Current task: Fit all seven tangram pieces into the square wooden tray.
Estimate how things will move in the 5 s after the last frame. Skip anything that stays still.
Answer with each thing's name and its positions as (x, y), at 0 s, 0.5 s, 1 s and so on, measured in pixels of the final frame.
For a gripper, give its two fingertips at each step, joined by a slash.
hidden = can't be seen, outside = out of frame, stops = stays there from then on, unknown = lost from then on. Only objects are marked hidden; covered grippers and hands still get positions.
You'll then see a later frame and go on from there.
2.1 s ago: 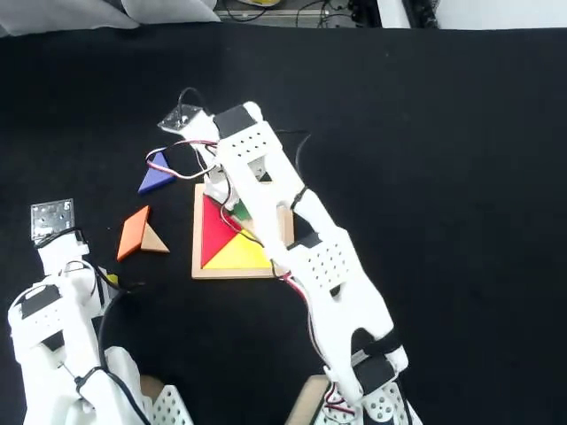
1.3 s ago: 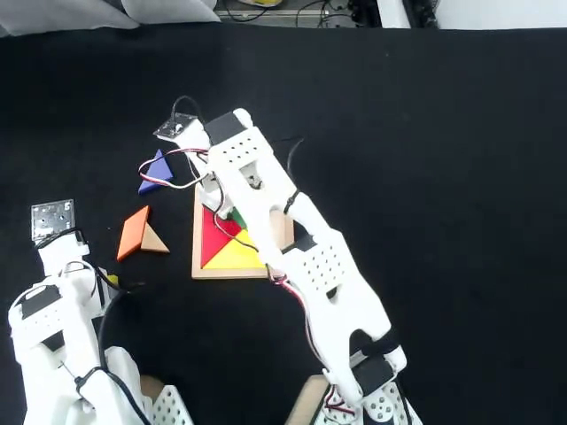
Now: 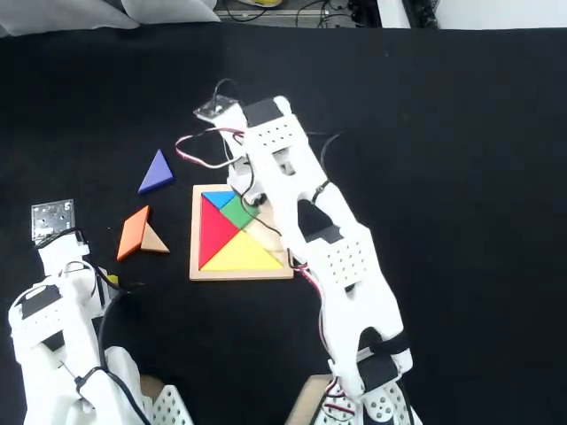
left gripper: (103, 289)/(113, 287) (103, 289)/(113, 287) (104, 265)/(127, 262) (111, 228)/(148, 227) (134, 176)/(180, 185) (133, 171)/(174, 182) (137, 172)/(176, 180) (138, 172)/(177, 178) (138, 172)/(178, 176) (138, 172)/(179, 177) (139, 171)/(174, 179)
right gripper: (253, 205)/(262, 201) (285, 168)/(296, 164) (307, 211)/(318, 206) (323, 243)/(334, 239) (346, 232)/(357, 231) stops

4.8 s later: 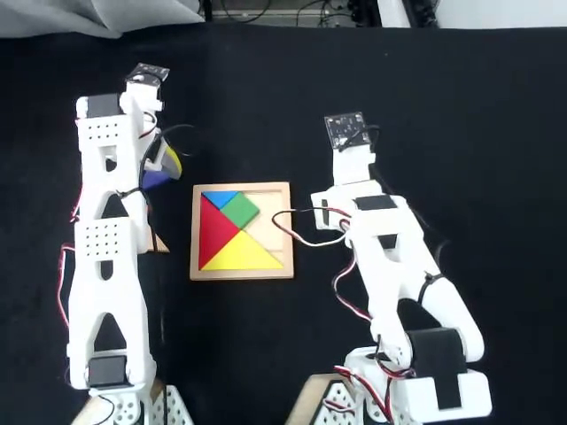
purple triangle: (157, 174) (151, 180) (154, 179) (154, 180) (153, 181) (153, 181) (152, 182) (161, 163) (209, 192) (262, 209) (273, 198)
left gripper: (138, 172)/(178, 179) (140, 171)/(167, 180) (140, 172)/(158, 215) (141, 172)/(159, 207) (142, 172)/(161, 199) (143, 173)/(162, 201) (145, 173)/(160, 197) (157, 155)/(181, 164) (206, 189)/(233, 184) (252, 212)/(276, 197) (261, 202)/(287, 180)
right gripper: (346, 230)/(357, 228) (346, 230)/(357, 228) (346, 230)/(357, 228) (346, 230)/(357, 228) (346, 230)/(357, 228) (346, 232)/(357, 230) (346, 232)/(357, 230) (356, 232)/(366, 230) (374, 231)/(385, 231) (385, 232)/(396, 233) (391, 232)/(401, 234)

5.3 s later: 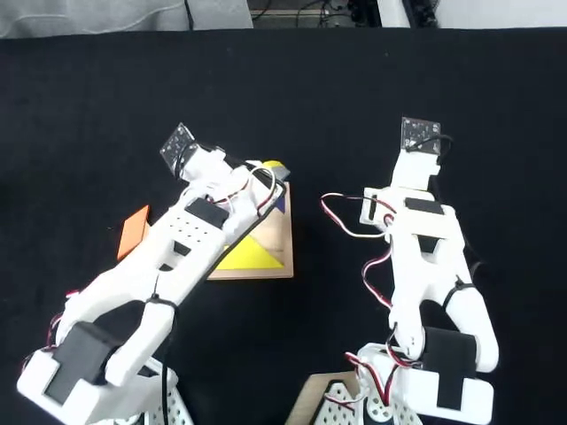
purple triangle: (272, 197) (272, 207) (283, 199) (277, 203) hidden hidden hidden (268, 204) stops
left gripper: (260, 202)/(286, 179) (261, 210)/(284, 189) (262, 208)/(298, 179) (264, 205)/(300, 174) (285, 211)/(324, 184) (227, 219)/(265, 197) (169, 227)/(205, 210) (111, 236)/(145, 222) (119, 242)/(152, 222) (128, 248)/(159, 222) (134, 253)/(163, 224)

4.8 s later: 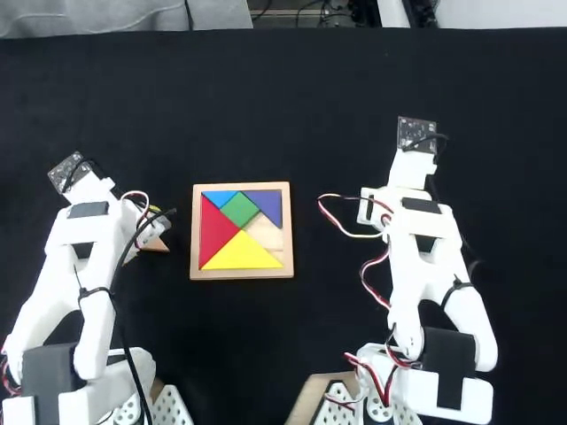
small tan triangle: (152, 240) (153, 240) (154, 240) (157, 237) (165, 234) hidden hidden (254, 230) (257, 232) hidden hidden
left gripper: (133, 251)/(163, 222) (135, 255)/(163, 225) (138, 258)/(162, 229) (143, 248)/(163, 228) (149, 239)/(174, 227) (192, 230)/(216, 225) (242, 230)/(265, 228) (243, 231)/(271, 228) (246, 231)/(289, 228) (263, 238)/(306, 235) (217, 231)/(261, 232)

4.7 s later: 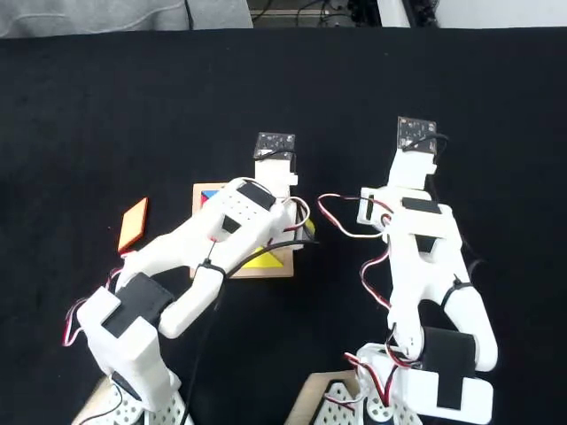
orange parallelogram: (133, 225) (133, 225) (133, 225) (133, 225) (133, 225) (132, 226) (133, 227) (134, 228) (123, 236) (213, 230) (261, 234)
left gripper: (270, 240)/(313, 238) (182, 225)/(226, 228) (112, 215)/(160, 218) (114, 227)/(163, 220) (116, 227)/(163, 218) (119, 228)/(166, 220) (122, 229)/(166, 225) (122, 228)/(154, 225) (113, 236)/(136, 235) (204, 229)/(224, 228) (252, 232)/(272, 232)

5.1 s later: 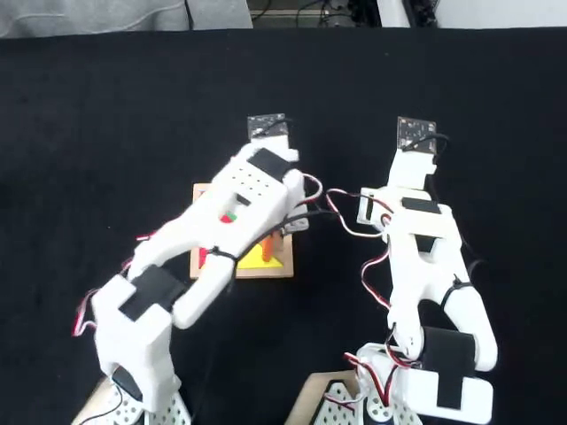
orange parallelogram: (268, 236) (271, 236) (245, 229) (259, 234) (270, 236) stops
left gripper: (259, 234)/(278, 234) (262, 234)/(282, 234) (229, 236)/(245, 234) (244, 236)/(259, 236) (254, 240)/(269, 239) (243, 230)/(258, 229) (253, 233)/(268, 232) (255, 234)/(270, 233) (252, 235)/(267, 234) (249, 235)/(264, 234) (239, 232)/(255, 230)

